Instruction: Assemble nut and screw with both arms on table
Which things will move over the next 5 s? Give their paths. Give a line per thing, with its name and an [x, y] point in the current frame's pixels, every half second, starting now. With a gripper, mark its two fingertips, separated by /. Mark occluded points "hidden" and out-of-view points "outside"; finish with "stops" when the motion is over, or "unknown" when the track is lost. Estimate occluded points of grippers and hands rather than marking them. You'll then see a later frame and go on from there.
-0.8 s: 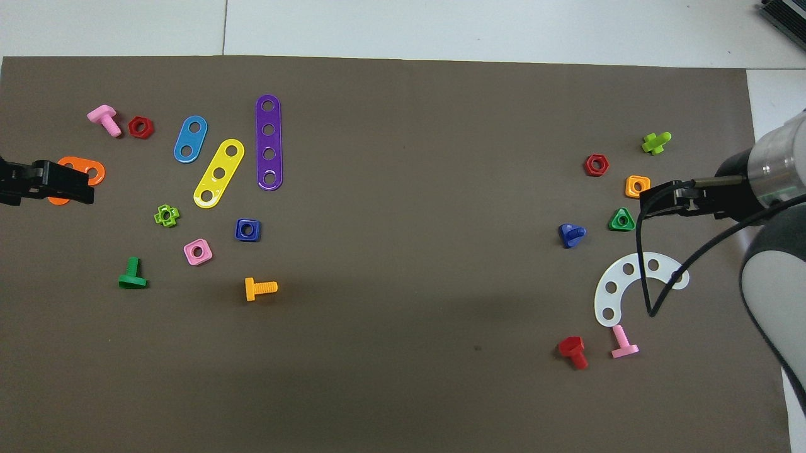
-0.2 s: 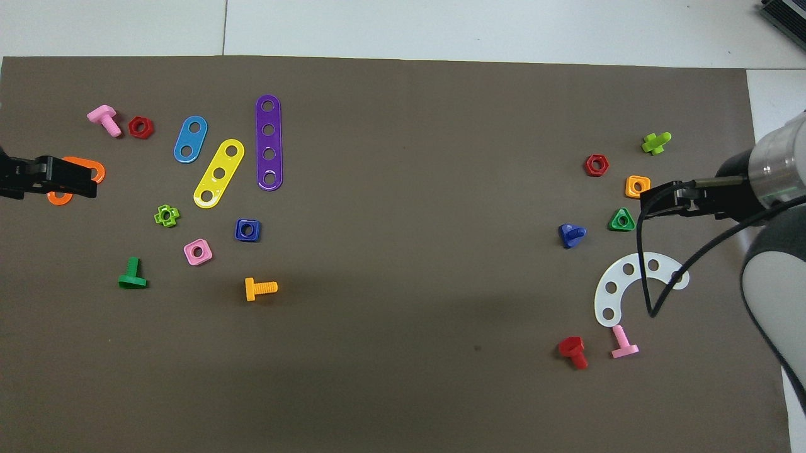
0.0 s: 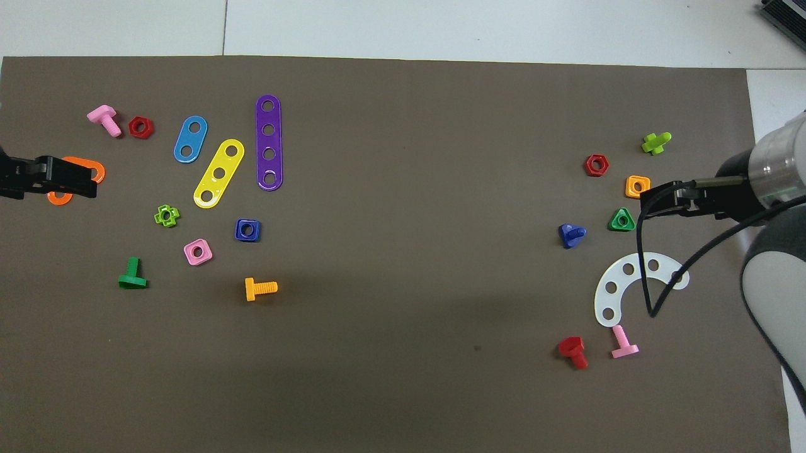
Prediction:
blue square nut: [248, 230] [248, 230] [248, 230] [248, 230] [248, 230] [246, 230] [237, 211] [233, 190] [257, 187] [294, 190] [340, 198]
blue triangular-head screw: [572, 234] [572, 234] [572, 234] [572, 234] [572, 234] [570, 236] [535, 229] [475, 232] hidden hidden [412, 252]
robot's left gripper: [100, 188]/[33, 189] [177, 175]/[122, 173] [235, 206]/[189, 202] [256, 222]/[217, 219] [264, 221]/[227, 219] [255, 224]/[235, 224] [248, 202]/[226, 201] [243, 181]/[220, 180] [273, 176]/[250, 177] [306, 181]/[283, 183] [363, 187]/[340, 190]
robot's right gripper: [716, 210]/[648, 211] [698, 208]/[634, 208] [669, 216]/[613, 216] [633, 222]/[587, 223] [600, 228]/[564, 229] [584, 233]/[561, 234] [558, 224]/[549, 225] [480, 231]/[471, 231] [433, 243]/[424, 243] [428, 246]/[407, 244] [506, 227]/[456, 217]

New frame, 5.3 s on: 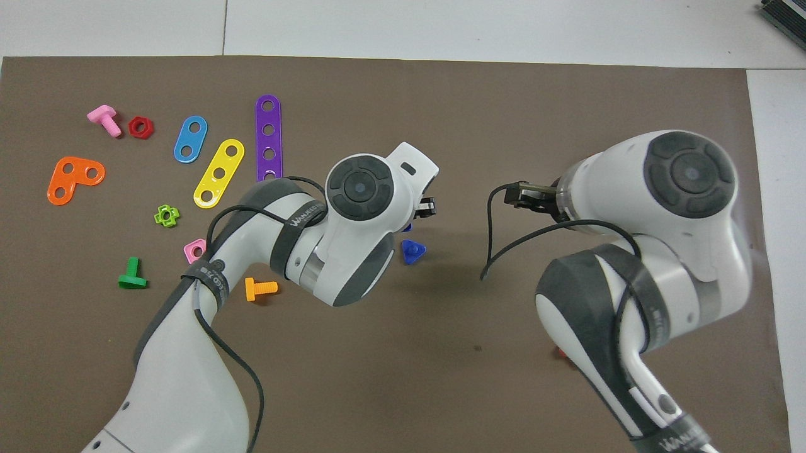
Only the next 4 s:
blue square nut: [401, 220] hidden hidden hidden [413, 257] stops
robot's left gripper: [408, 209]/[385, 212] [427, 239]/[404, 241] [424, 249]/[402, 250] [424, 245]/[402, 247] [422, 214]/[375, 220] [234, 174]/[178, 183] [122, 228]/[59, 236] [93, 193]/[23, 199] [94, 182]/[25, 187]
robot's right gripper: [572, 214]/[519, 202] [676, 208]/[617, 199] [741, 199]/[675, 194] [742, 193]/[675, 190] [738, 197]/[670, 195] [724, 204]/[659, 201] [721, 203]/[656, 203] stops

